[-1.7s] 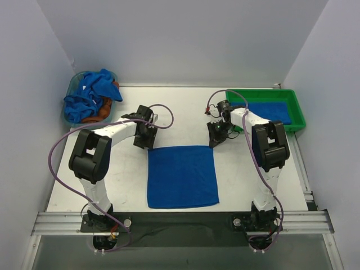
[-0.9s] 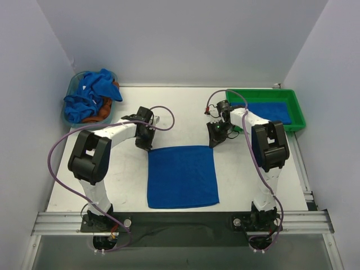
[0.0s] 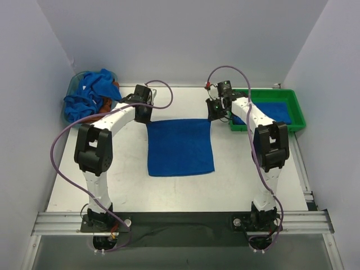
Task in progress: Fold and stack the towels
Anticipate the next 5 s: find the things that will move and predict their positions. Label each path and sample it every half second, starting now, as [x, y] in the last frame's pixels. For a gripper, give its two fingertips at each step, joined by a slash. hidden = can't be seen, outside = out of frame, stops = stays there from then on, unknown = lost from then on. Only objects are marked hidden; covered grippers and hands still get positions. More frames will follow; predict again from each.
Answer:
first blue towel: [180, 147] [181, 154] [182, 158] [181, 160] [181, 161] [181, 163] stops
robot's left gripper: [146, 122]/[147, 122] [144, 131]/[144, 131] [147, 152]/[148, 152] [146, 161]/[146, 161] [146, 160]/[146, 160] [145, 167]/[146, 167] [141, 171]/[153, 170] [154, 158]/[165, 156] [154, 176]/[160, 174] [157, 168]/[168, 164] [156, 174]/[158, 173]
robot's right gripper: [209, 118]/[209, 118] [213, 130]/[213, 130] [216, 147]/[216, 147] [214, 158]/[214, 158] [214, 156]/[214, 156] [214, 162]/[214, 162] [210, 168]/[215, 168] [198, 154]/[202, 154] [200, 172]/[204, 173] [185, 163]/[193, 164] [173, 171]/[181, 172]

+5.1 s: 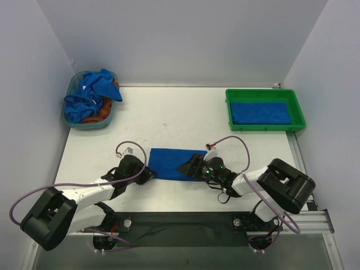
robot's left gripper: [155, 174]/[156, 173] [150, 176]/[151, 174] [154, 151]/[159, 147] [149, 153]/[153, 149] [160, 141]/[177, 140] [202, 165]/[214, 176] [203, 168]/[212, 178] [206, 173]/[206, 174] [198, 166]/[199, 167] stops
robot's right gripper: [181, 170]/[189, 171] [200, 161]/[208, 164] [188, 141]/[197, 143] [200, 146]/[209, 150] [215, 134]/[228, 137] [234, 158]/[252, 165] [237, 164]/[255, 171] [236, 165]/[254, 172] [220, 164]/[233, 173] [201, 159]/[210, 170] [197, 158]/[205, 169]

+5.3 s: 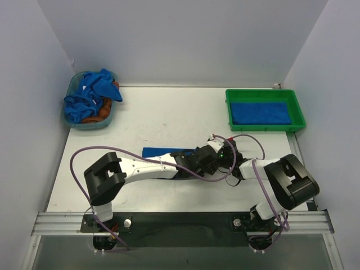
first blue towel: [174, 164] [178, 163] [191, 143] [218, 120] [233, 115] [240, 111] [246, 109] [251, 108] [254, 106] stops
robot's left gripper: [202, 165]/[203, 165] [200, 160]/[213, 168] [139, 132]/[158, 131] [122, 146]/[140, 143] [123, 149]/[141, 147] [123, 150]/[141, 148] stops
robot's right gripper: [194, 160]/[198, 166] [200, 163]/[201, 163] [209, 130]/[209, 130] [234, 103]/[235, 103] [253, 110]/[254, 110] [259, 101]/[260, 101] [270, 99]/[271, 99] [271, 99]/[271, 99] [274, 94]/[274, 94] [276, 91]/[277, 91] [277, 95]/[277, 95]

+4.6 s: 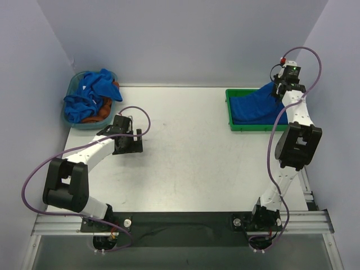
second blue towel: [80, 106] [80, 106] [80, 106] [80, 106] [80, 106] [80, 106] [80, 106] [80, 106] [80, 104] [79, 89] [145, 108]
robot's left gripper: [123, 152]/[141, 150] [124, 153]/[142, 151] [125, 154]/[142, 152] [125, 153]/[143, 151] [124, 149]/[142, 147] [123, 137]/[141, 134] [85, 104]/[102, 93] [71, 120]/[81, 110] [76, 112]/[76, 112] [81, 48]/[81, 48] [147, 82]/[147, 82]
robot's right gripper: [276, 92]/[277, 92] [274, 97]/[279, 97] [277, 98]/[289, 99] [241, 104]/[243, 104] [231, 119]/[233, 119] [237, 98]/[253, 103] [230, 140]/[247, 143] [223, 149]/[239, 151] [223, 149]/[239, 151] [224, 147]/[240, 148] [226, 150]/[242, 150]

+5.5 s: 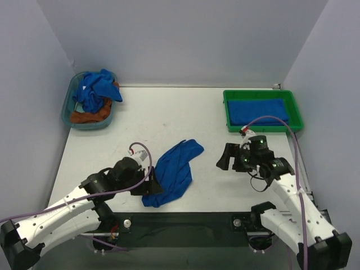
robot's left gripper: [150, 190]/[164, 189] [160, 147]/[172, 146] [163, 150]/[173, 151] [163, 156]/[163, 156] [151, 165]/[151, 165] [140, 171]/[150, 169] [144, 154]/[154, 152] [149, 152]/[149, 152] [147, 153]/[148, 153] [147, 152]/[147, 152] [141, 145]/[141, 145]
robot's right gripper: [216, 163]/[230, 162] [203, 151]/[212, 150] [189, 137]/[195, 137] [191, 146]/[193, 146] [209, 148]/[211, 148] [204, 145]/[211, 146] [194, 140]/[202, 140] [186, 139]/[195, 138] [170, 136]/[180, 135] [175, 138]/[178, 138] [185, 130]/[185, 130]

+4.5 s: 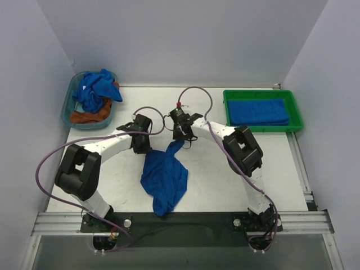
second blue towel: [165, 177] [168, 175] [170, 174] [170, 174] [169, 173] [169, 173] [169, 172] [169, 163] [171, 134] [173, 106] [174, 121]
robot's left gripper: [147, 152]/[147, 152] [140, 144]/[141, 144] [142, 154]/[142, 154] [147, 148]/[147, 148] [146, 149]/[147, 149] [146, 148]/[147, 148] [142, 145]/[142, 145] [141, 137]/[141, 137] [129, 68]/[129, 68] [114, 65]/[115, 65] [102, 66]/[103, 67]
robot's right gripper: [175, 138]/[178, 138] [186, 129]/[186, 129] [204, 157]/[204, 157] [197, 144]/[204, 144] [194, 153]/[202, 153] [198, 155]/[202, 155] [199, 155]/[199, 155] [196, 142]/[196, 142] [206, 75]/[206, 75] [229, 68]/[229, 68] [255, 62]/[255, 62]

